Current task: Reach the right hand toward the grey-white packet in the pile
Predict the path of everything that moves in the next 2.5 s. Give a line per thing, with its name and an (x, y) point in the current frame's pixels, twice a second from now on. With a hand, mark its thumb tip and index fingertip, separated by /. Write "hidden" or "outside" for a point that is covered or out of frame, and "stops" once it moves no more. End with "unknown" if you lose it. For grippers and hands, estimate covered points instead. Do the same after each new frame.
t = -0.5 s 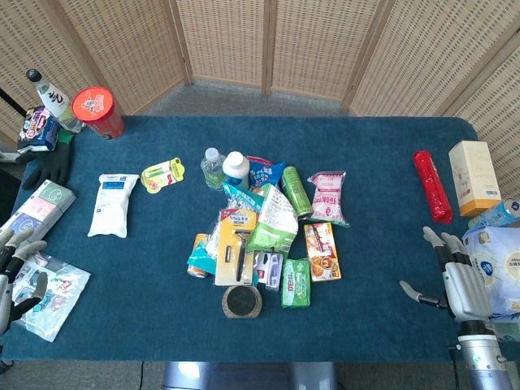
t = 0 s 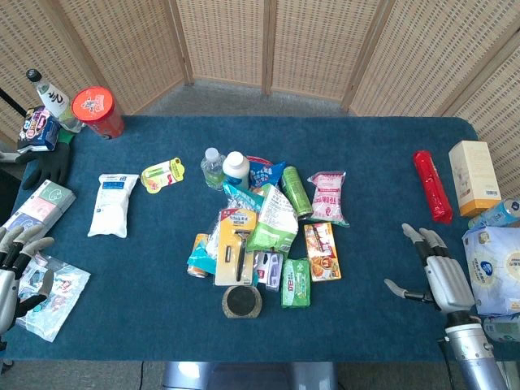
green and grey-white packet: (274, 221) (274, 221) (274, 221) (274, 221) (302, 228) (328, 230)
left robot hand: (50, 271)/(54, 240) (56, 266)/(59, 234) (54, 268)/(58, 235) (43, 271)/(45, 237) (41, 273)/(41, 239) (45, 274)/(45, 239)
right robot hand: (385, 280)/(404, 225) (333, 264)/(328, 208) (301, 260)/(291, 208) (279, 251)/(266, 203) (306, 239)/(296, 208) (324, 232)/(319, 205)

